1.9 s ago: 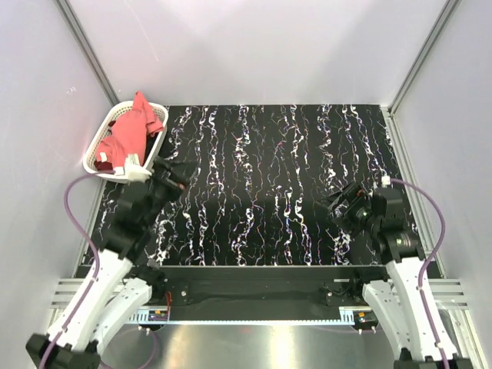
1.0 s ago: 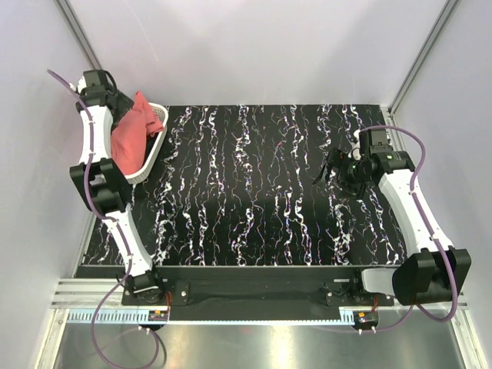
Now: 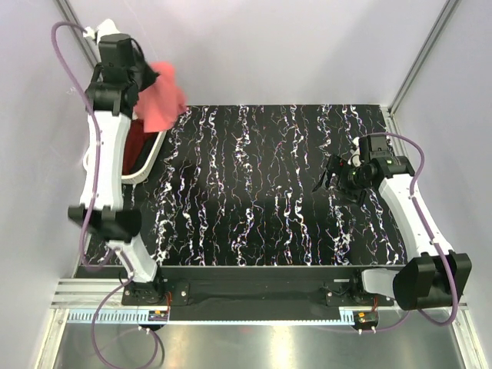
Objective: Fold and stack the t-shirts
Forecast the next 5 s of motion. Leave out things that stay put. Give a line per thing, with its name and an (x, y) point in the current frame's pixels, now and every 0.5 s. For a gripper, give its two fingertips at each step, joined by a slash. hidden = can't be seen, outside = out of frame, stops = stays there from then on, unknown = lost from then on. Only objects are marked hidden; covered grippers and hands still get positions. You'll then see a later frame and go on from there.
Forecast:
coral red t-shirt: (155, 98) (236, 211) (236, 216) (236, 216) (236, 216) (236, 216) (225, 210) (221, 207) (221, 207) (221, 207) (223, 201)
robot's left gripper: (150, 71)/(150, 71) (177, 138)/(204, 125) (158, 203)/(178, 195) (110, 205)/(129, 195) (149, 230)/(168, 221) (185, 241)/(201, 234) (183, 236)/(197, 230) (206, 236)/(223, 234) (228, 234)/(243, 237) (235, 235)/(238, 235) (223, 225)/(223, 225)
robot's right gripper: (314, 192)/(337, 203) (304, 193)/(324, 204) (240, 203)/(251, 202) (194, 238)/(207, 232) (214, 251)/(230, 244) (259, 248)/(270, 246) (201, 213)/(214, 212) (261, 197)/(278, 200) (282, 212)/(299, 216) (275, 205)/(289, 208) (269, 205)/(277, 207)

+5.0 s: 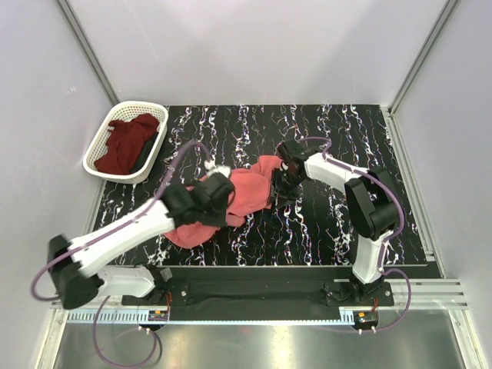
coral red t-shirt: (223, 201) (213, 189) (181, 207) (184, 213) (184, 213) (184, 213) (184, 212) (224, 232) (240, 239) stops
robot's left gripper: (222, 220)/(222, 220) (162, 166)/(162, 166) (100, 169)/(100, 169) (114, 173)/(114, 173) (120, 175)/(120, 175) (113, 177)/(113, 177) (79, 175)/(79, 175) (170, 178)/(170, 178) (177, 182)/(177, 182) (180, 186)/(180, 186) (180, 188)/(180, 188)
robot's right gripper: (268, 204)/(277, 207) (265, 199)/(280, 203) (256, 194)/(276, 199) (249, 224)/(263, 225) (243, 231)/(251, 231) (244, 229)/(244, 229) (276, 207)/(276, 207) (291, 198)/(291, 198) (298, 206)/(307, 208) (294, 235)/(303, 240) (294, 232)/(302, 236)

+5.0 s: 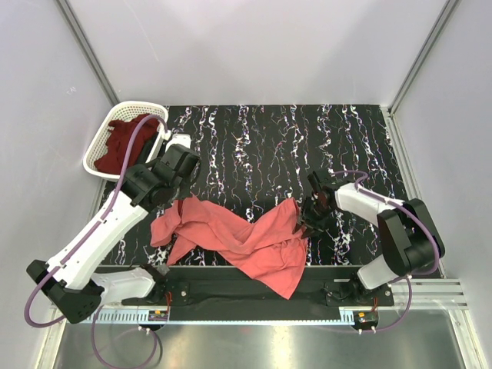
coral red t-shirt: (240, 239) (240, 239) (238, 225) (247, 172) (190, 183) (258, 185) (245, 83) (230, 105) (224, 194) (253, 242) (263, 226)
robot's left gripper: (180, 188)/(180, 188) (180, 189)/(180, 189) (160, 151)/(160, 151) (116, 122)/(116, 122) (0, 124)/(0, 124) (151, 20)/(151, 20) outside outside outside (171, 100)/(171, 100) (207, 124)/(207, 124)
robot's right gripper: (294, 232)/(302, 236) (298, 232)/(298, 233) (307, 168)/(307, 168) (358, 94)/(358, 94) (435, 133)/(435, 133) (350, 66)/(350, 66) (376, 22)/(376, 22) (414, 47)/(414, 47) (463, 122)/(463, 122) (372, 164)/(372, 164) (353, 153)/(353, 153)

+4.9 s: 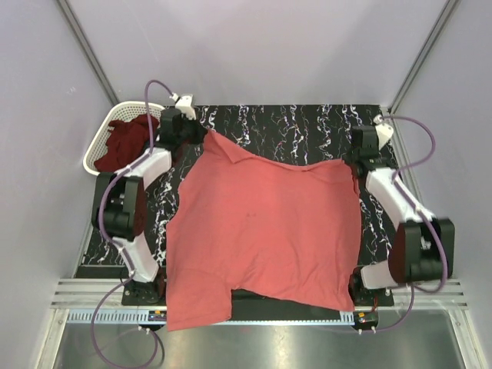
coral red t-shirt: (261, 229) (272, 202) (276, 193) (277, 202) (277, 207) stops
robot's left gripper: (205, 130)/(205, 130) (212, 101)/(212, 101) (215, 108)/(215, 108) (213, 125)/(213, 125) (209, 157)/(209, 157) (209, 173)/(211, 173) (194, 163)/(205, 161) (202, 162)/(205, 161) (200, 161)/(205, 159) (191, 161)/(203, 155) (201, 178)/(211, 174)
robot's right gripper: (354, 157)/(354, 157) (361, 125)/(361, 125) (355, 126)/(355, 126) (359, 141)/(359, 141) (360, 166)/(360, 166) (363, 170)/(363, 170) (358, 161)/(370, 168) (355, 153)/(357, 155) (351, 152)/(354, 154) (314, 138)/(327, 144) (298, 167)/(306, 171)

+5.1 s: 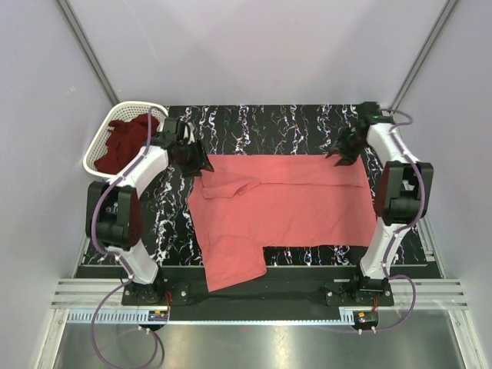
robot's left gripper: (202, 174)/(212, 170) (194, 158)/(203, 153) (197, 160)/(204, 156) (199, 162)/(205, 158) (199, 162)/(205, 159) (197, 163)/(205, 159) (195, 160)/(202, 155) (198, 159)/(201, 156) (200, 156)/(201, 155) (197, 153)/(197, 153) (197, 148)/(197, 148)
robot's right gripper: (326, 158)/(334, 165) (351, 152)/(361, 158) (353, 156)/(361, 161) (357, 156)/(358, 157) (357, 151)/(362, 153) (356, 153)/(359, 154) (355, 152)/(360, 154) (354, 151)/(358, 154) (355, 152)/(357, 153) (360, 149)/(360, 149) (359, 150)/(359, 150)

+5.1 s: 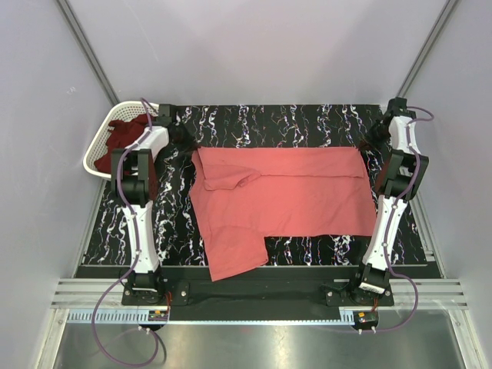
robot's left gripper: (197, 148)/(198, 146) (183, 155)/(193, 149) (201, 181)/(207, 178) (203, 182)/(209, 178) (203, 185)/(209, 182) (202, 185)/(209, 182) (201, 185)/(208, 182) (194, 183)/(203, 179) (200, 182)/(206, 179) (209, 177)/(216, 173) (200, 159)/(206, 155)
robot's right gripper: (358, 149)/(359, 150) (351, 144)/(363, 153) (258, 169)/(260, 170) (247, 179)/(250, 180) (242, 182)/(247, 185) (242, 185)/(242, 185) (248, 190)/(248, 190) (251, 193)/(251, 193) (258, 198)/(262, 199) (260, 165)/(267, 167) (319, 167)/(335, 173)

